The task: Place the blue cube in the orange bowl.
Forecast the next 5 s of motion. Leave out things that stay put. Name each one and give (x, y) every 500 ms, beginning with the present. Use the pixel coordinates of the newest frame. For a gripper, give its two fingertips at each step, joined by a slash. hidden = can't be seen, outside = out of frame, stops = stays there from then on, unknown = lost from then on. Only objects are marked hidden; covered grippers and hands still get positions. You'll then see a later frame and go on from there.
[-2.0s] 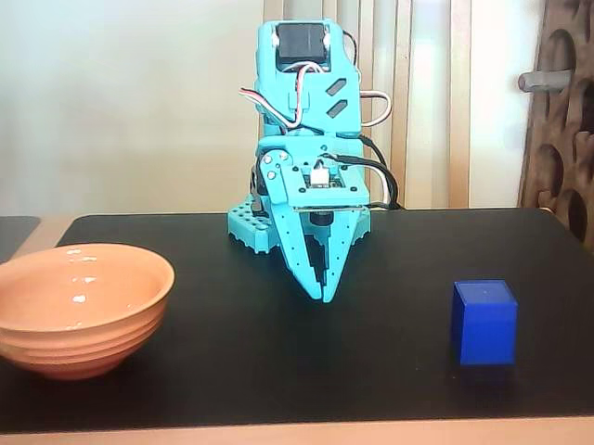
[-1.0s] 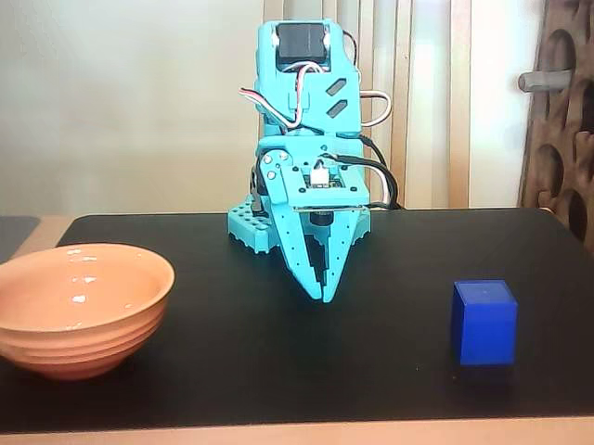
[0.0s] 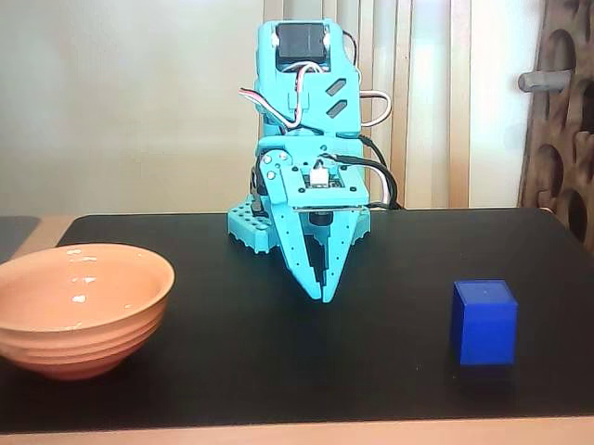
gripper: (322, 301)/(322, 301) (322, 301)/(322, 301) (321, 302)/(321, 302) (322, 270)/(322, 270) (325, 222)/(325, 222) (332, 169)/(332, 169) (398, 175)/(398, 175) (456, 186)/(456, 186) (489, 210)/(471, 215) (510, 230)/(446, 249) (539, 266)/(469, 286)

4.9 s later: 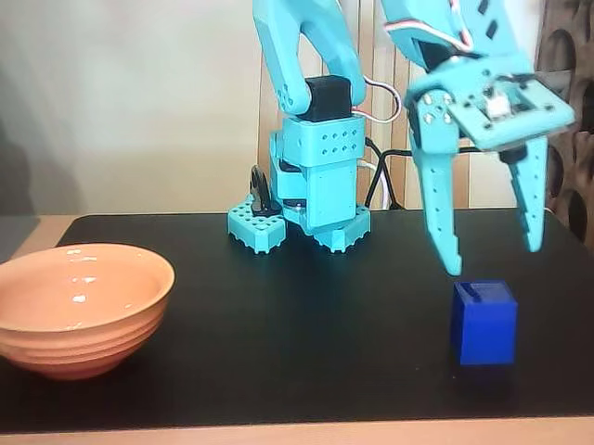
blue cube: (484, 322) (484, 322) (484, 322) (489, 319) (488, 320) (486, 321) (485, 321) (487, 321) (494, 320) (498, 316) (497, 306)
gripper: (533, 259)/(463, 280) (535, 273)/(466, 292) (519, 300)/(451, 318) (520, 312)/(453, 330) (524, 310)/(456, 329) (510, 279)/(444, 299) (517, 277)/(443, 302) (534, 297)/(458, 323) (541, 310)/(467, 336) (531, 316)/(482, 332) (528, 309)/(480, 324)

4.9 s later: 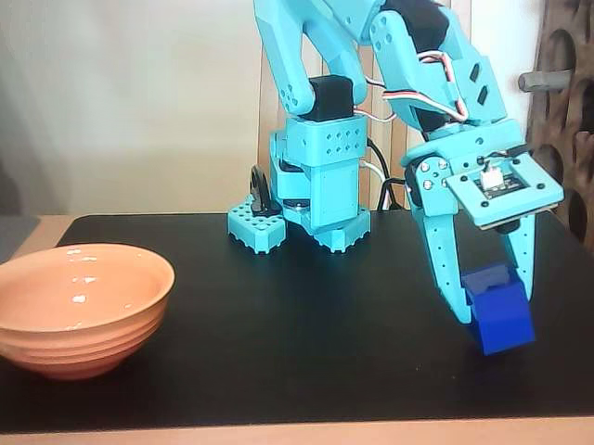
blue cube: (498, 309) (490, 297) (415, 255) (268, 222) (155, 194) (77, 193) (70, 245) (81, 280) (81, 299) (78, 304) (75, 304)
gripper: (528, 309)/(479, 325) (521, 298)/(471, 314) (449, 255)/(392, 272) (305, 230)/(249, 237) (180, 203)/(132, 201) (94, 205)/(60, 197) (84, 255)/(50, 245) (103, 302)/(70, 290) (93, 310)/(59, 297) (93, 310)/(49, 294) (104, 307)/(31, 282)

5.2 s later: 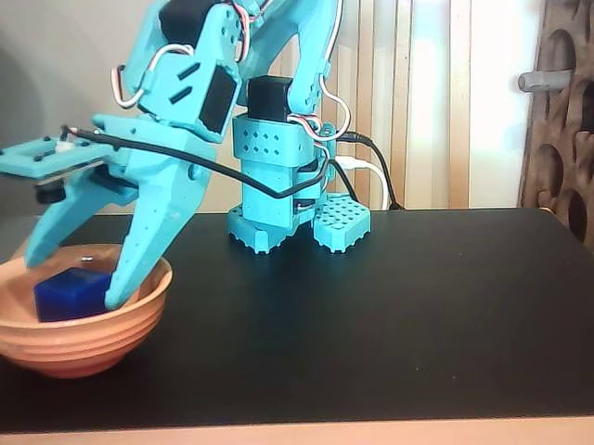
gripper: (107, 306)/(28, 279) (95, 281)/(14, 257) (79, 221)/outside (141, 173)/(24, 168) (302, 164)/(149, 175) (421, 171)/(273, 194) (423, 203)/(286, 226) (402, 269)/(274, 290) (376, 285)/(260, 301) (356, 299)/(293, 306) (349, 301)/(340, 301)

